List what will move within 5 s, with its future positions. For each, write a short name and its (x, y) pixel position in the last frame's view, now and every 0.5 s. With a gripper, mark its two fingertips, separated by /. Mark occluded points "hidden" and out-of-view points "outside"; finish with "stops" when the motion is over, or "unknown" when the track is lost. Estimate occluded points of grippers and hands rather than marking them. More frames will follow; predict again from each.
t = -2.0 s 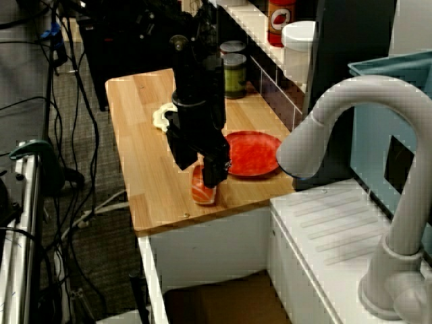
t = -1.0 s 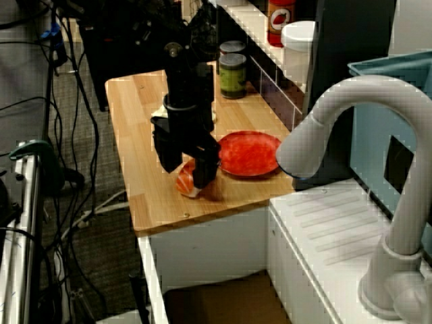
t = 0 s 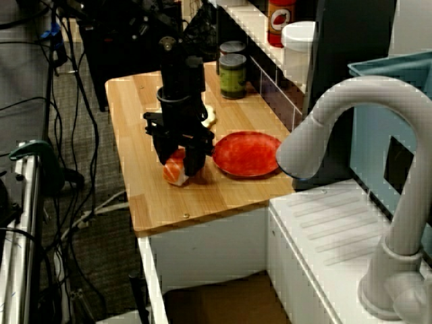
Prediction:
salmon sushi toy: (181, 166) (172, 122) (162, 98) (153, 92) (158, 99) (173, 101) (180, 108) stops
black robot gripper: (166, 161)/(192, 174) (158, 117)/(183, 128) (149, 93)/(170, 105) (140, 88)/(158, 100) (145, 93)/(163, 107) (160, 95)/(179, 108) (162, 98)/(186, 108) (156, 100)/(180, 110) (156, 101)/(179, 110) (160, 100)/(181, 110) (183, 113)/(206, 127)

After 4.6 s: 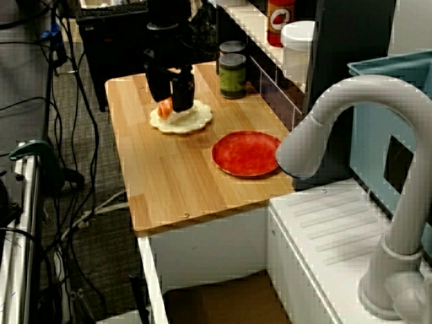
red plate: (248, 154) (248, 154) (248, 154) (248, 154) (248, 154) (243, 153) (236, 150) (214, 150) (196, 150) (189, 151) (188, 151)
black robot gripper: (161, 100)/(182, 110) (189, 117)/(212, 131) (214, 133)/(232, 146) (229, 148)/(235, 151) (224, 155)/(230, 158) (218, 156)/(224, 159) (210, 155)/(216, 157) (187, 155)/(193, 157) (169, 155)/(175, 158) (157, 151)/(163, 154) (150, 136)/(161, 141)

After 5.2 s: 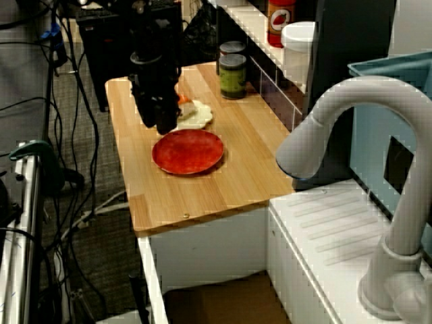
salmon sushi toy: (177, 108) (177, 108) (177, 108) (176, 108) (177, 106) (178, 105) (179, 110) (181, 114) (182, 126) (182, 139) (182, 147)
black robot gripper: (149, 125)/(165, 132) (151, 99)/(172, 110) (151, 93)/(172, 104) (154, 101)/(175, 112) (155, 105)/(174, 114) (157, 110)/(174, 117) (158, 116)/(174, 125) (160, 122)/(174, 132) (160, 131)/(175, 144) (159, 141)/(176, 157) (157, 143)/(175, 160)

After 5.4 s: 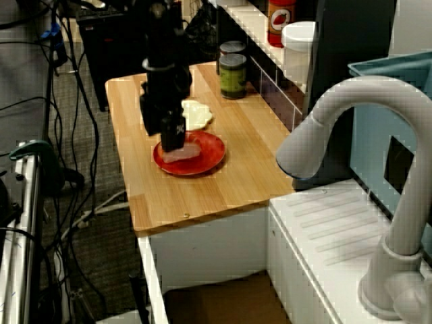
cream scalloped plate: (180, 117) (180, 117) (180, 117) (180, 117) (181, 117) (181, 117) (181, 117) (182, 115) (184, 108) (182, 100) (181, 92)
black robot gripper: (153, 134)/(172, 149) (146, 104)/(166, 114) (144, 97)/(163, 108) (157, 107)/(166, 110) (164, 114)/(171, 116) (170, 121)/(176, 123) (174, 118)/(180, 120) (181, 110)/(186, 112) (181, 103)/(187, 105) (176, 96)/(182, 98) (172, 89)/(178, 91)

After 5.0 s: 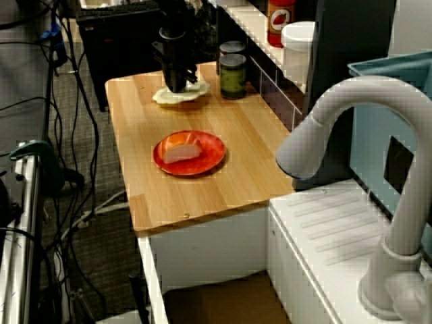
black robot gripper: (172, 89)/(178, 91) (167, 87)/(174, 89) (165, 82)/(179, 88) (165, 78)/(183, 88) (162, 82)/(178, 92) (166, 94)/(184, 105) (164, 105)/(182, 118) (158, 114)/(176, 128) (156, 132)/(174, 146) (158, 137)/(176, 152) (160, 142)/(177, 158)

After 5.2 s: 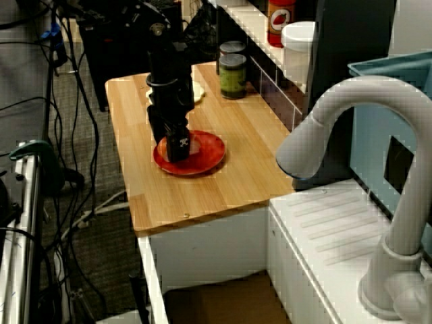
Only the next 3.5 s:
salmon sushi toy: (179, 145) (175, 138) (169, 126) (162, 104) (155, 82) (157, 83) (159, 84) (162, 85)
black robot gripper: (161, 144)/(178, 160) (156, 139)/(172, 154) (150, 128)/(166, 141) (143, 107)/(160, 119) (136, 86)/(154, 97) (138, 86)/(157, 97) (139, 87)/(159, 97) (141, 88)/(162, 97)

